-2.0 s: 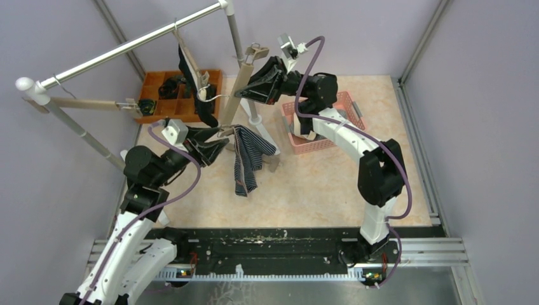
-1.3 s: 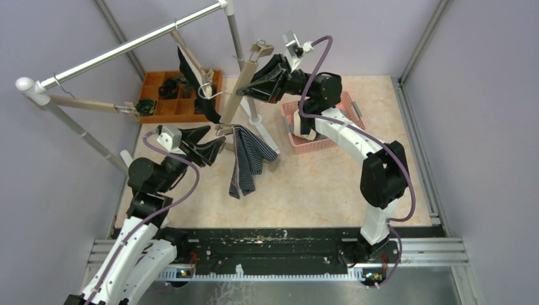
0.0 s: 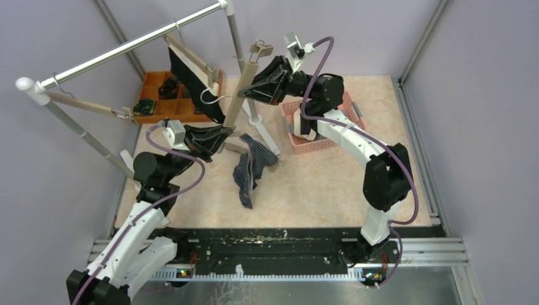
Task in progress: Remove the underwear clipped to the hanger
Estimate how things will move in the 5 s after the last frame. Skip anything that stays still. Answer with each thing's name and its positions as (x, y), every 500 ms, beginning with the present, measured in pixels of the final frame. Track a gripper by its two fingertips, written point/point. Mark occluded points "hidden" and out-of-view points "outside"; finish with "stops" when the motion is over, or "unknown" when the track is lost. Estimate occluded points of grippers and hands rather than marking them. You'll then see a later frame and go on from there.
navy striped underwear: (253, 166) (261, 184) stops
wooden clip hanger: (241, 90) (241, 89) (241, 89) (203, 95) (164, 101) (141, 101) (144, 90) (144, 78) (128, 56) (119, 52) (118, 60)
wooden clip hanger: (85, 105) (86, 105) (86, 106) (85, 106) (85, 106) (82, 106) (78, 106) (73, 106) (73, 106) (66, 105) (67, 107)
robot's left gripper: (230, 127)/(230, 127) (218, 116)/(229, 130) (233, 121)/(233, 121) (213, 108)/(214, 109) (168, 125)/(169, 125) (157, 145)/(158, 144) (169, 127)/(170, 127) (159, 110)/(160, 109) (149, 95)/(150, 94) (144, 89)/(145, 88) (144, 93)/(145, 92)
robot's right gripper: (237, 91)/(237, 89) (237, 91)/(237, 89) (237, 90)/(236, 88) (237, 97)/(234, 75) (240, 106)/(247, 83) (243, 106)/(254, 83) (245, 107)/(256, 84) (248, 107)/(259, 83) (248, 108)/(259, 84) (249, 112)/(261, 88) (250, 113)/(261, 88)

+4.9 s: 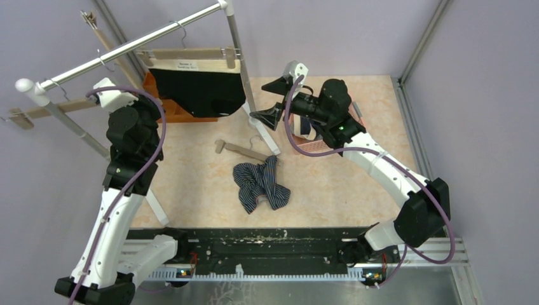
navy striped underwear: (261, 185) (261, 185) (261, 185) (261, 185) (261, 185) (261, 187) (261, 163) (283, 140) (323, 119) (326, 115) (327, 114)
wooden clip hanger: (117, 59) (123, 66) (129, 80) (131, 87) (133, 84) (128, 78) (122, 73) (119, 71) (118, 72) (121, 74) (124, 76)
wooden clip hanger: (67, 107) (67, 108) (78, 107) (82, 106) (75, 105) (73, 105) (74, 105) stops
robot's left gripper: (144, 93)/(145, 92) (142, 100)/(149, 95) (140, 119)/(150, 113) (139, 141)/(151, 136) (175, 107)/(187, 112) (185, 64)/(199, 65) (184, 62)/(197, 59) (191, 61)/(203, 57) (188, 67)/(200, 62) (185, 67)/(198, 62) (179, 67)/(195, 60)
robot's right gripper: (250, 113)/(261, 88) (250, 114)/(260, 89) (247, 112)/(256, 87) (248, 121)/(259, 100) (252, 177)/(261, 160) (253, 189)/(258, 178) (259, 181)/(260, 180) (296, 80)/(297, 80) (315, 100)/(334, 91) (315, 39)/(318, 38) (258, 65)/(258, 65)

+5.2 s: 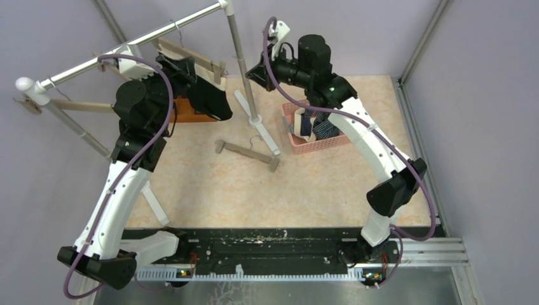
black underwear with cream waistband: (202, 88) (201, 89) (199, 89) (198, 93) (198, 91) (199, 85) (195, 78) (198, 71) (201, 68) (197, 73) (204, 109)
wooden clip hanger: (190, 56) (190, 56) (189, 58) (188, 60) (187, 61) (187, 62) (185, 57) (186, 52) (186, 49) (182, 54) (192, 86)
robot's left gripper: (175, 66)/(192, 57) (163, 61)/(184, 50) (165, 65)/(189, 55) (163, 65)/(187, 53) (174, 59)/(197, 47) (170, 65)/(187, 57) (178, 66)/(187, 63) (188, 60)/(189, 60) (184, 57)/(185, 57) (180, 59)/(181, 59) (197, 107)/(197, 107)
robot's right gripper: (245, 75)/(245, 74) (221, 82)/(221, 82) (211, 90)/(211, 89) (209, 95)/(209, 94) (206, 101)/(206, 100) (207, 99)/(207, 99) (208, 99)/(208, 98) (210, 100)/(211, 99) (221, 105)/(221, 104) (225, 104)/(226, 103) (228, 93)/(228, 93)

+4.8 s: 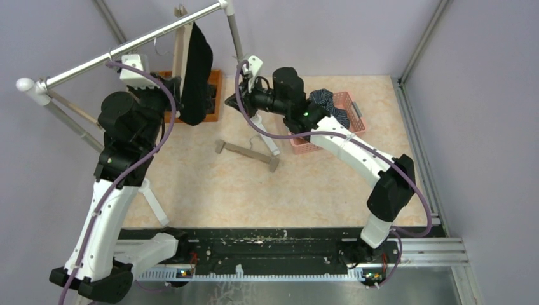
black underwear with cream waistband: (195, 76) (214, 146) (236, 158) (254, 149) (260, 150) (215, 176) (233, 175) (223, 181) (227, 177) (247, 165) (268, 154)
wooden clip hanger: (179, 56) (205, 119) (233, 139) (250, 129) (252, 127) (249, 125) (247, 124) (243, 119) (247, 108) (262, 97) (276, 85)
robot's left gripper: (178, 77)/(179, 77) (199, 138)/(199, 138) (216, 158)/(217, 158) (230, 144)/(230, 145) (230, 145)/(231, 145) (229, 139)/(229, 140) (231, 140)/(231, 141) (226, 139)/(226, 139) (222, 118)/(222, 119) (252, 110)/(252, 110) (270, 101)/(270, 101)
robot's right gripper: (225, 101)/(225, 101) (250, 90)/(255, 83) (275, 112)/(275, 90) (276, 123)/(273, 107) (272, 118)/(267, 105) (268, 106)/(265, 103) (279, 108)/(268, 91) (292, 31)/(313, 11) (265, 116)/(283, 105) (261, 91)/(274, 71) (259, 88)/(269, 68)

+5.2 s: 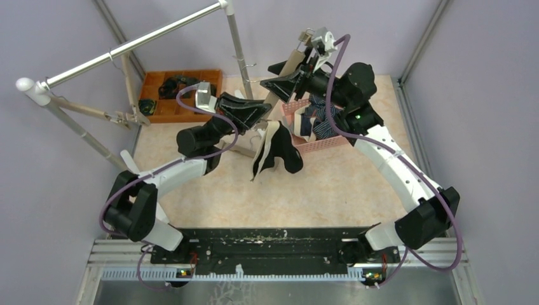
black underwear with cream waistband: (276, 149) (272, 149) (272, 146) (275, 141) (275, 137) (275, 138) (276, 155) (278, 174) stops
wooden clip hanger: (282, 81) (273, 81) (269, 78) (268, 77) (269, 75) (269, 74) (269, 74) (268, 73) (271, 70) (286, 66) (243, 73)
robot's left gripper: (271, 103)/(271, 104) (262, 106)/(262, 106) (261, 101)/(261, 102) (261, 94)/(262, 101) (255, 107)/(258, 118) (260, 105)/(263, 117) (259, 103)/(262, 115) (258, 98)/(263, 111) (266, 98)/(266, 98) (278, 96)/(278, 96) (246, 103)/(246, 103)
robot's right gripper: (260, 81)/(267, 68) (256, 87)/(265, 68) (256, 81)/(257, 79) (259, 76)/(259, 75) (259, 75)/(260, 73) (259, 74)/(260, 72) (259, 74)/(259, 72) (255, 77)/(256, 75) (257, 75)/(258, 73) (251, 86)/(259, 64) (257, 90)/(271, 66)

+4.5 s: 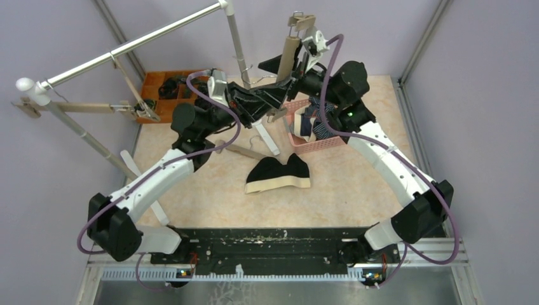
wooden clip hanger: (132, 86) (132, 85) (133, 86) (135, 90) (129, 93) (131, 88) (129, 90) (128, 93) (125, 99) (120, 102) (113, 99)
wooden clip hanger: (286, 66) (240, 74) (201, 75) (190, 49) (171, 34) (175, 30) (182, 31) (177, 36) (173, 45) (179, 54) (211, 87)
wooden clip hanger: (76, 108) (76, 108) (76, 108) (79, 111) (73, 111) (85, 104) (84, 103) (82, 107) (82, 114) (80, 122) (81, 119)
white and silver clothes rack: (156, 94) (156, 94) (156, 95) (157, 97) (157, 99) (164, 96) (164, 96) (165, 99) (164, 102) stops
robot's left gripper: (278, 96)/(278, 96) (244, 104)/(244, 104) (203, 104)/(203, 104) (199, 72)/(199, 72) (185, 59)/(185, 59) (187, 53)/(187, 53) (193, 59)/(193, 59) (195, 68)/(200, 66) (191, 90)/(198, 87) (194, 100)/(203, 97) (202, 144)/(221, 143)
robot's right gripper: (250, 88)/(259, 64) (257, 90)/(271, 66) (269, 91)/(289, 67) (270, 91)/(290, 68) (269, 93)/(289, 70) (273, 100)/(292, 77) (273, 102)/(292, 80) (270, 103)/(289, 82) (271, 104)/(290, 83) (278, 135)/(296, 118) (284, 171)/(300, 155)

